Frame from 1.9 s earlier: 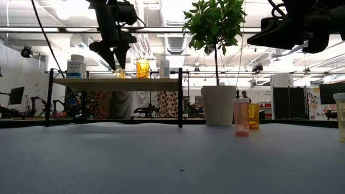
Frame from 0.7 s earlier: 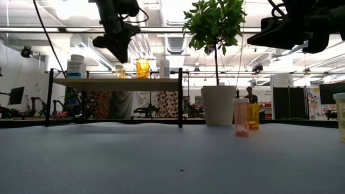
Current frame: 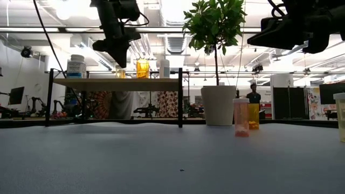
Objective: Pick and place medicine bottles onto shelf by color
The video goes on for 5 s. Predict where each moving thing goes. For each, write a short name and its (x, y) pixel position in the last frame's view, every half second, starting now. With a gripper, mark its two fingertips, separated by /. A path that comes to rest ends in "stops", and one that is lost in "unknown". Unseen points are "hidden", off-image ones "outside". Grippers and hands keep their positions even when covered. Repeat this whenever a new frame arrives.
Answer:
robot's left gripper: (123, 68)/(124, 68) (122, 68)/(123, 68) (122, 68)/(123, 68) (122, 68)/(123, 68) (136, 45)/(136, 45) (172, 2)/(172, 1) outside (236, 52)/(241, 46) (236, 96)/(248, 93) (239, 100)/(248, 99) (240, 100)/(246, 99)

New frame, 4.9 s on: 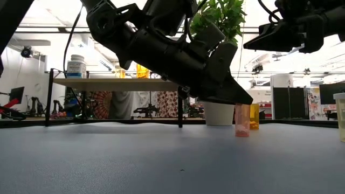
pink pill bottle with white cap: (243, 117) (241, 100) (187, 42) (146, 41) (117, 48) (111, 66) (111, 69) (113, 70) stops
robot's left gripper: (240, 100)/(246, 100) (238, 82)/(244, 80) (185, 31)/(190, 28) (130, 20)/(136, 19) (116, 39)/(122, 39) (108, 62)/(115, 61) (108, 63)/(115, 62) (112, 62)/(118, 61) (111, 61)/(118, 61) (110, 62)/(119, 61) (108, 61)/(120, 59)

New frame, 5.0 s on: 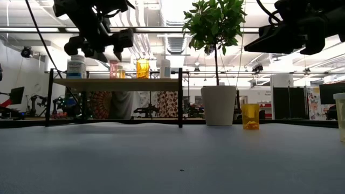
amber pill bottle: (250, 116) (250, 116) (250, 116) (250, 116) (250, 116) (250, 116) (251, 116) (252, 116) (253, 116) (226, 80) (194, 42)
robot's left gripper: (108, 61)/(120, 59) (109, 46)/(121, 43) (149, 14)/(154, 5) outside outside outside outside outside outside outside (117, 13)/(115, 9)
robot's right gripper: (248, 49)/(245, 49) (248, 49)/(245, 49) (247, 49)/(245, 49) (242, 33)/(241, 37) (231, 25)/(232, 28) (231, 51)/(232, 52) (251, 90)/(249, 89) (252, 106)/(249, 105) (254, 115)/(252, 114) (238, 94)/(238, 94) (194, 29)/(194, 29)

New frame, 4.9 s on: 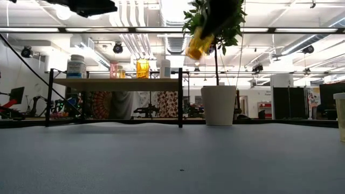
amber pill bottle: (200, 44) (171, 33) (148, 28) (149, 40) (150, 51) (151, 56) (151, 57) (151, 58) (150, 57) (145, 29) (171, 35)
robot's left gripper: (117, 10)/(115, 6) (118, 19)/(116, 17) (117, 20)/(115, 18) (117, 19)/(116, 17) stops
robot's right gripper: (200, 38)/(200, 38) (157, 10)/(157, 10) (148, 28)/(148, 28) (152, 38)/(152, 38) (149, 51)/(149, 51) (148, 54)/(148, 54) (148, 54)/(148, 54) (148, 58)/(148, 58) (147, 54)/(147, 54) (143, 24)/(143, 24) (174, 16)/(174, 16)

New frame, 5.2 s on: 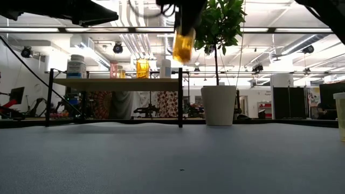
amber pill bottle: (184, 45) (187, 95) (185, 109) (184, 117) (184, 117) (184, 117) (184, 117) (184, 117) (181, 116) (185, 99) (171, 39)
robot's left gripper: (118, 17)/(116, 15) (118, 17)/(116, 15) (118, 17)/(116, 14) (118, 16)/(117, 11) (123, 31)/(121, 22) (160, 42)/(159, 35) (184, 81)/(183, 81) (181, 102)/(182, 102) (179, 105)/(179, 105) (187, 84)/(187, 84) (171, 19)/(171, 19)
robot's right gripper: (185, 37)/(185, 37) (185, 91)/(185, 91) (182, 110)/(182, 110) (191, 92)/(190, 93) (200, 56)/(196, 59) (218, 52)/(217, 52) (240, 46)/(239, 46) (247, 55)/(246, 55) (247, 58)/(245, 58) (248, 61)/(247, 61) (248, 61)/(247, 62)

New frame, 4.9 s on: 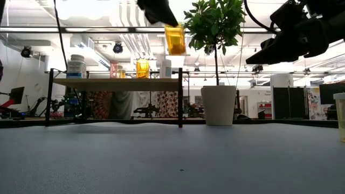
amber pill bottle: (175, 39) (153, 39) (147, 66) (146, 68) (145, 70) stops
robot's left gripper: (175, 27)/(175, 27) (154, 32)/(154, 32) (149, 61)/(149, 61) (149, 65)/(149, 65) (149, 66)/(149, 66) (147, 70)/(147, 70) (147, 68)/(147, 68) (146, 69)/(147, 68) (145, 58)/(148, 57) (158, 57)/(158, 56) (158, 67)/(158, 67)

